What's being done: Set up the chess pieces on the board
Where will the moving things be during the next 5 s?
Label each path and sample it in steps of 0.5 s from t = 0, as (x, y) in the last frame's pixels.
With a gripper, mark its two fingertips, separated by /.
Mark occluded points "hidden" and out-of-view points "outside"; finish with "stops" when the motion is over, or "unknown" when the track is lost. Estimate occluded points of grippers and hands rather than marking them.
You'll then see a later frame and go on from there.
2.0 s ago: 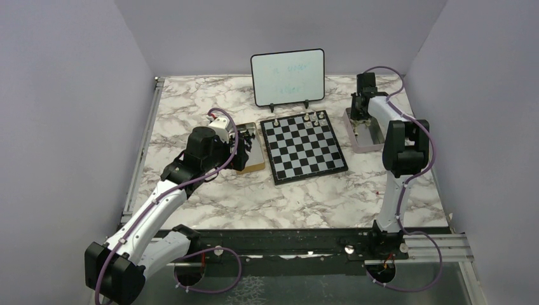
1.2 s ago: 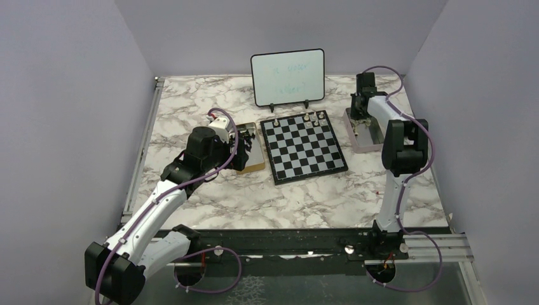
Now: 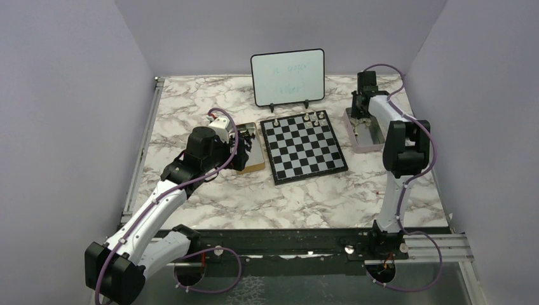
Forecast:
robot's right gripper: (356, 117)/(360, 117) (356, 119)/(358, 119) (357, 118)/(357, 118) (359, 111)/(362, 112) (356, 115)/(360, 115) (355, 117)/(359, 117) (356, 117)/(357, 117) (360, 112)/(361, 112) (350, 102)/(351, 102) (304, 108)/(305, 108) (293, 121)/(294, 120)

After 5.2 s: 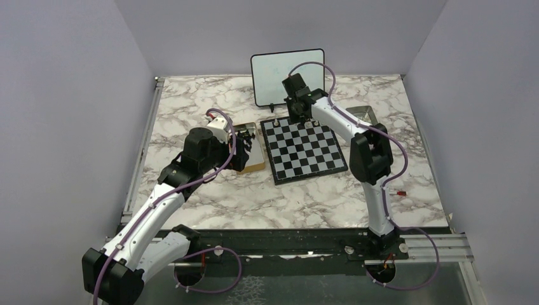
robot's right gripper: (297, 121)/(297, 121) (302, 120)/(303, 120) (301, 123)/(302, 123) (299, 124)/(302, 124) (298, 122)/(302, 122) (305, 114)/(308, 113) (346, 111)/(350, 111) (361, 110)/(365, 110) (359, 114)/(364, 115) stops

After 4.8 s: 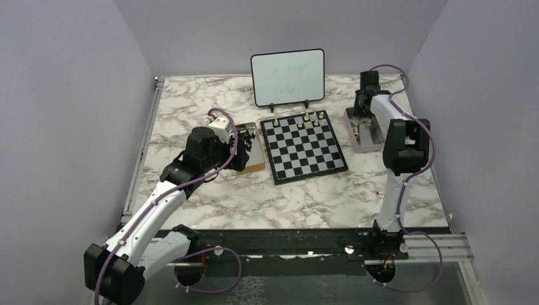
white pawn: (364, 121) (364, 121) (364, 121) (364, 121) (365, 117) hidden hidden hidden hidden hidden (293, 127)
robot's right gripper: (358, 116)/(363, 117) (358, 116)/(363, 117) (359, 119)/(361, 119) (361, 119)/(362, 119) (361, 111)/(362, 111) (339, 110)/(340, 110) (305, 118)/(306, 118) (294, 120)/(295, 120) (293, 125)/(294, 125) stops

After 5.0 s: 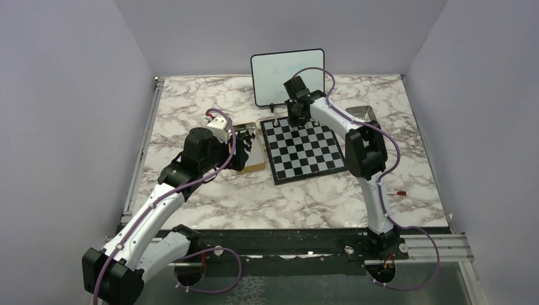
robot's right gripper: (292, 126)/(294, 126) (291, 124)/(294, 123) (299, 112)/(303, 111) (343, 110)/(348, 110) (365, 110)/(370, 110) (368, 115)/(373, 116) (370, 118)/(374, 119) (370, 119)/(374, 120) (370, 120)/(372, 120) (369, 115)/(370, 116) (340, 110)/(342, 111)

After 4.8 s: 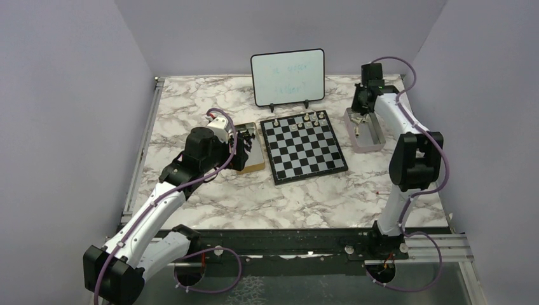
white rook: (360, 115) hidden hidden hidden hidden hidden hidden (269, 125) stops
robot's right gripper: (355, 111)/(357, 111) (313, 105)/(315, 105) (272, 110)/(273, 110) (266, 120)/(268, 120) (267, 123)/(268, 122) (267, 122)/(269, 122) (266, 122)/(268, 121) (263, 118)/(268, 116) (294, 100)/(299, 99) (347, 107)/(352, 107) (361, 118)/(366, 119)

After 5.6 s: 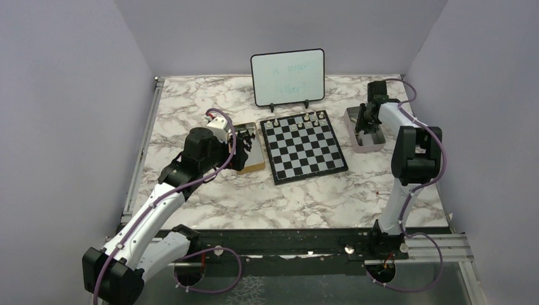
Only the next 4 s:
tall white chess piece: (357, 130) (357, 130) (362, 126) (324, 130) (300, 135) (293, 138) (289, 140) (288, 133) (286, 108)
robot's left gripper: (224, 149)/(247, 155) (224, 149)/(247, 156) (228, 151)/(250, 156) (246, 142)/(263, 141) (267, 135)/(278, 130) (280, 135)/(287, 129) (284, 134)/(286, 132) (285, 126)/(286, 125) (284, 101)/(285, 101)
robot's right gripper: (358, 131)/(364, 133) (357, 135)/(361, 135) (361, 125)/(365, 126) (325, 127)/(329, 127) (295, 140)/(298, 137) (289, 143)/(292, 140) (287, 146)/(289, 142) (286, 148)/(296, 139) (302, 152)/(322, 146)

